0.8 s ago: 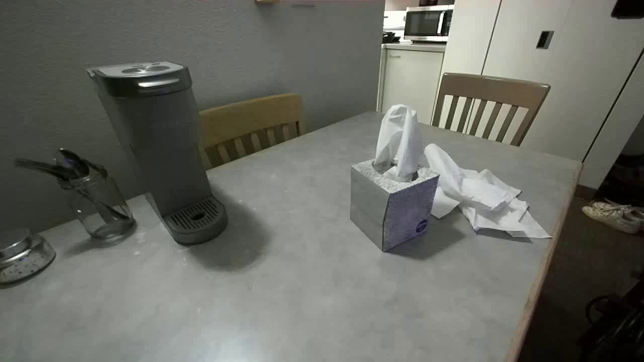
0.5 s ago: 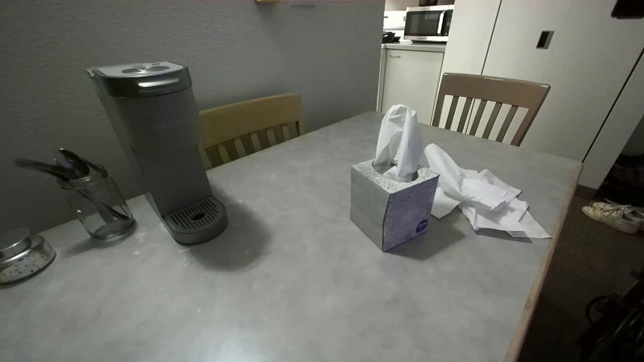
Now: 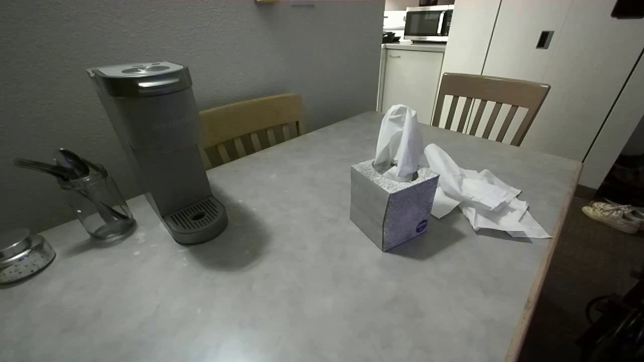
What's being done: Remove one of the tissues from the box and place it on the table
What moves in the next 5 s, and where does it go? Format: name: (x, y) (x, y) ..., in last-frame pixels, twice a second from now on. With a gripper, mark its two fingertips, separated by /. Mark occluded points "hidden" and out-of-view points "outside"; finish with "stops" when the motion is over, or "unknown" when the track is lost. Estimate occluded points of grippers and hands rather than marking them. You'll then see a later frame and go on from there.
gripper: (625, 17)/(624, 16) (620, 17)/(619, 16) (574, 40)/(567, 44) (516, 65)/(505, 74) (507, 62)/(496, 70) (489, 65)/(475, 75) (427, 52)/(407, 62) (404, 47)/(378, 61) (421, 67)/(393, 84) (440, 103)/(414, 120) (437, 100)/(410, 117)

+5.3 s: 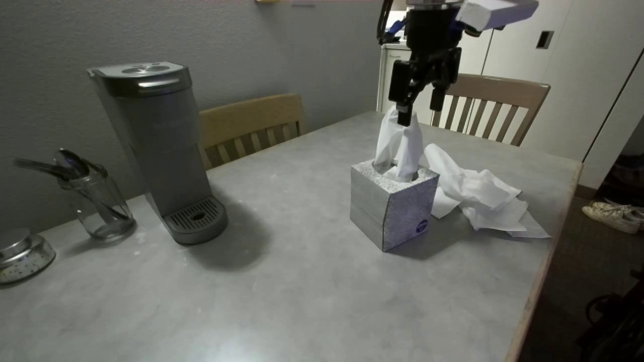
white tissue: (399, 144) (399, 144) (399, 144) (400, 144) (409, 131) (423, 86) (454, 51) (489, 74) (507, 131) (487, 155) (482, 156)
patterned tissue box: (393, 202) (393, 202) (393, 202) (394, 201) (403, 187) stops
gripper: (433, 110)/(404, 124) (425, 120)/(400, 132) (416, 127)/(405, 132) (410, 129)/(410, 129) (413, 104)/(412, 104) (439, 46)/(439, 46) outside (516, 36)/(516, 36) (525, 101)/(524, 101) (496, 132)/(496, 133) (495, 134)/(485, 142)

